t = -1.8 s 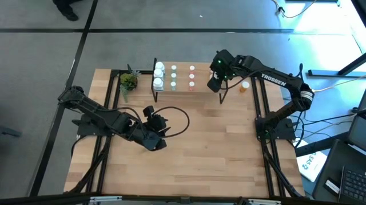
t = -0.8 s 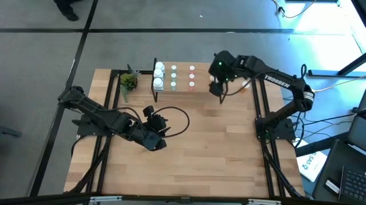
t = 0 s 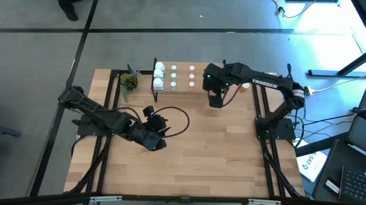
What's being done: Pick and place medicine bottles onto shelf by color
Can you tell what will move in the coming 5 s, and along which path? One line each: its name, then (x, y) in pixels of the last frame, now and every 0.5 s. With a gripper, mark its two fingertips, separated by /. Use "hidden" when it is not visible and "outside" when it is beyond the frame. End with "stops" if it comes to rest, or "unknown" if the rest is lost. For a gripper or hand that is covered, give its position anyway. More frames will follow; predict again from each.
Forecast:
robot's right gripper: (210, 100)/(211, 91) (212, 93)/(215, 84) (213, 92)/(216, 83) (223, 91)/(228, 82) (241, 87)/(250, 80) (239, 90)/(249, 85) stops

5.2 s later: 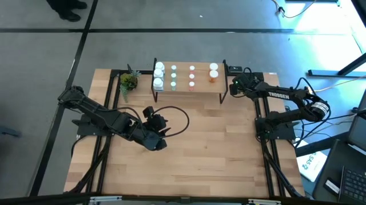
robot's right gripper: (240, 86)/(250, 86) (240, 86)/(249, 85) (241, 86)/(249, 86) (240, 87)/(247, 86) (242, 88)/(246, 87) (242, 93)/(246, 92) (242, 88)/(246, 87) (236, 94)/(240, 93) (236, 93)/(239, 93) (236, 92)/(240, 92) (238, 90)/(246, 92)

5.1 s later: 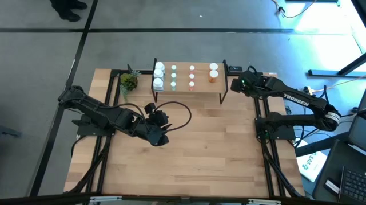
robot's right gripper: (238, 89)/(247, 92) (239, 84)/(248, 89) (241, 81)/(250, 87) (241, 76)/(249, 83) (241, 79)/(249, 86) (240, 81)/(247, 89) stops

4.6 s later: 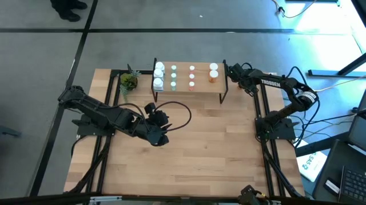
robot's right gripper: (240, 81)/(246, 87) (240, 81)/(246, 87) (240, 82)/(246, 87) (240, 83)/(246, 88) (240, 83)/(245, 88) (240, 83)/(246, 88) (241, 83)/(246, 88) (240, 84)/(246, 89) (241, 85)/(247, 89) (241, 92)/(247, 96) (233, 104)/(240, 107)

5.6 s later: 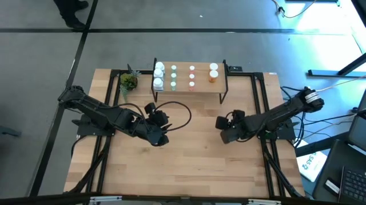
robot's left gripper: (169, 118)/(172, 124) (169, 118)/(172, 124) (169, 118)/(172, 124) (169, 118)/(172, 124) (169, 118)/(172, 124) (169, 118)/(172, 124) (169, 118)/(172, 124) (171, 134)/(171, 141) stops

